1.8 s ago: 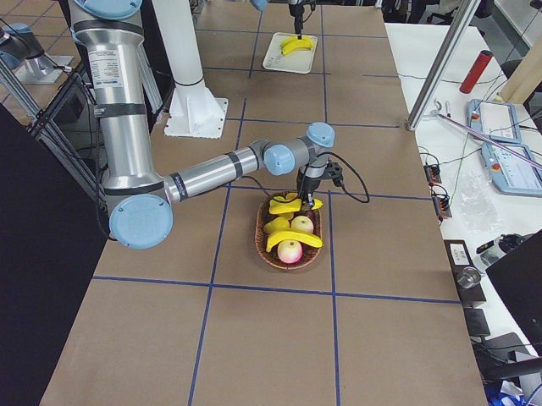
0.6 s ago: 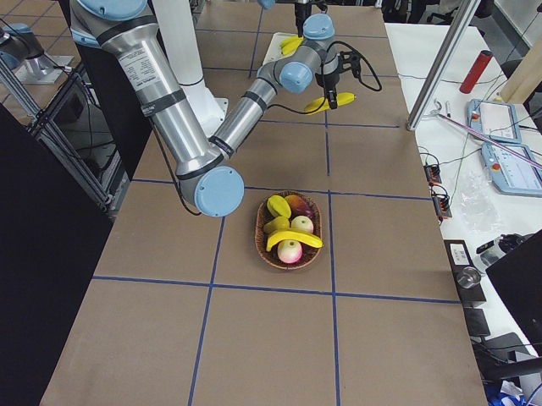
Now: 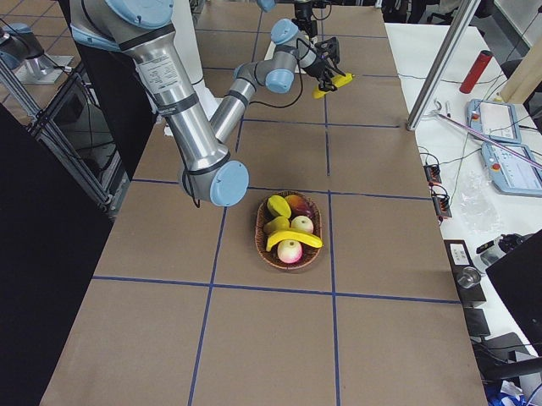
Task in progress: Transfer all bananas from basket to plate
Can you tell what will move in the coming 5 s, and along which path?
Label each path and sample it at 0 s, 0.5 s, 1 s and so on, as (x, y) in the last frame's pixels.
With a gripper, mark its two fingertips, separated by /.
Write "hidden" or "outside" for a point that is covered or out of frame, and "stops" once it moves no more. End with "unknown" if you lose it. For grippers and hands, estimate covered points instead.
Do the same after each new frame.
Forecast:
yellow banana: (334, 85) (322, 69) (318, 66) (315, 64) (315, 63) (315, 62) (313, 58) (311, 53) (308, 48) (305, 47) (302, 46)
robot's left gripper: (301, 47)/(314, 48) (305, 58)/(322, 56) (302, 67)/(320, 64) (298, 74)/(317, 71) (301, 78)/(318, 75) (306, 79)/(315, 78) (307, 78)/(316, 76) (309, 71)/(316, 71) (307, 60)/(311, 61) (306, 44)/(307, 47) (311, 38)/(310, 43)
robot's right gripper: (334, 78)/(334, 86) (324, 65)/(324, 73) (318, 61)/(318, 70) (316, 61)/(316, 69) (316, 60)/(316, 69) (316, 59)/(316, 68) (312, 52)/(312, 70) (307, 49)/(308, 70) (316, 58)/(317, 79) (323, 86)/(323, 106) (321, 115)/(322, 134)

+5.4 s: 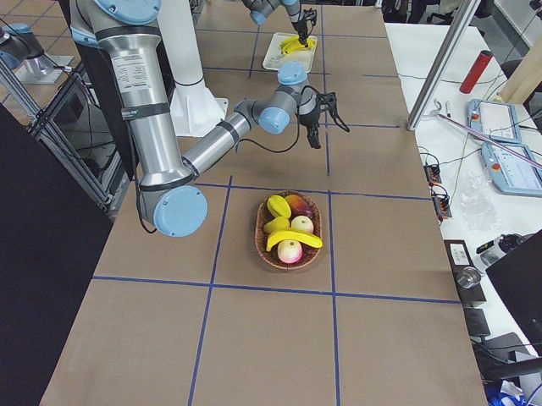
long yellow banana: (293, 238) (293, 238) (293, 238) (293, 238) (293, 238) (293, 238) (293, 238) (293, 238) (292, 238) (301, 221) (313, 199)
robot's right gripper: (318, 127)/(319, 146) (317, 134)/(318, 153) (318, 145)/(320, 164) (314, 178)/(319, 198) (316, 207)/(319, 230) (317, 223)/(318, 246) (314, 230)/(314, 253) (312, 229)/(312, 252) (310, 235)/(311, 250) (315, 232)/(316, 244) (324, 214)/(324, 226)

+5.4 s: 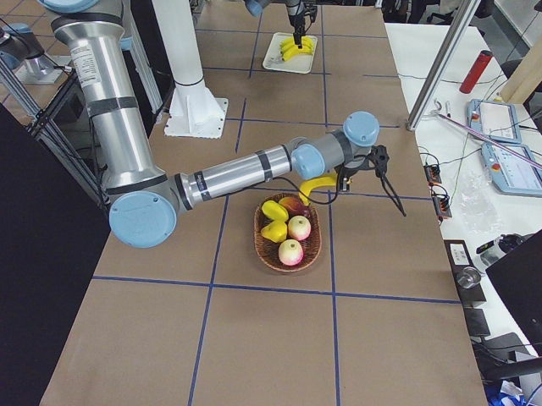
long yellow banana: (321, 184) (335, 151) (339, 119) (342, 89) (331, 78) (319, 69) (311, 63) (310, 62) (309, 60) (309, 56) (310, 50)
robot's left gripper: (305, 37)/(302, 49) (305, 44)/(305, 55) (304, 52)/(310, 58) (307, 60)/(320, 60) (308, 61)/(324, 57) (309, 62)/(327, 58) (306, 67)/(323, 64) (303, 71)/(319, 67) (306, 72)/(315, 70) (307, 71)/(316, 69) (311, 61)/(319, 60)
robot's right gripper: (337, 179)/(337, 191) (361, 123)/(361, 135) (366, 87)/(367, 98) (351, 63)/(351, 74) (331, 53)/(332, 63) (320, 48)/(321, 58) (315, 44)/(316, 54) (314, 44)/(315, 53) (313, 43)/(314, 53) (308, 35)/(311, 56) (302, 32)/(306, 53)

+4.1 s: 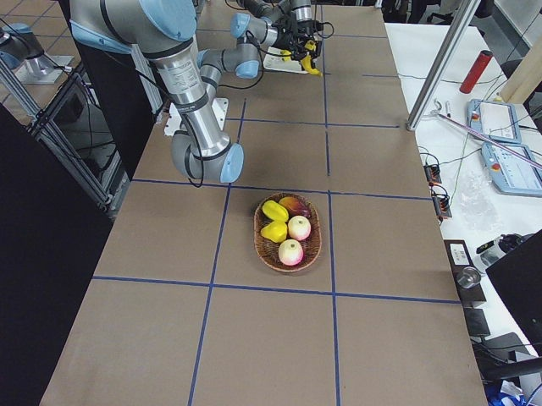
long yellow banana: (309, 60) (309, 55) (310, 49) (310, 47) hidden hidden hidden hidden hidden (299, 58) (299, 58)
robot's left gripper: (306, 72)/(315, 70) (308, 70)/(317, 68) (311, 59)/(318, 58) (308, 50)/(313, 50) (310, 44)/(312, 46) (307, 51)/(308, 54) (307, 52)/(308, 56) (305, 46)/(306, 55) (310, 25)/(308, 35) outside/(309, 5) outside
robot's right gripper: (313, 43)/(314, 53) (308, 33)/(310, 54) (301, 34)/(306, 55) (309, 56)/(313, 77) (321, 85)/(324, 104) (322, 99)/(326, 117) (322, 100)/(326, 118) (322, 101)/(326, 119) (322, 118)/(327, 135) (320, 154)/(328, 175) (314, 204)/(321, 231)

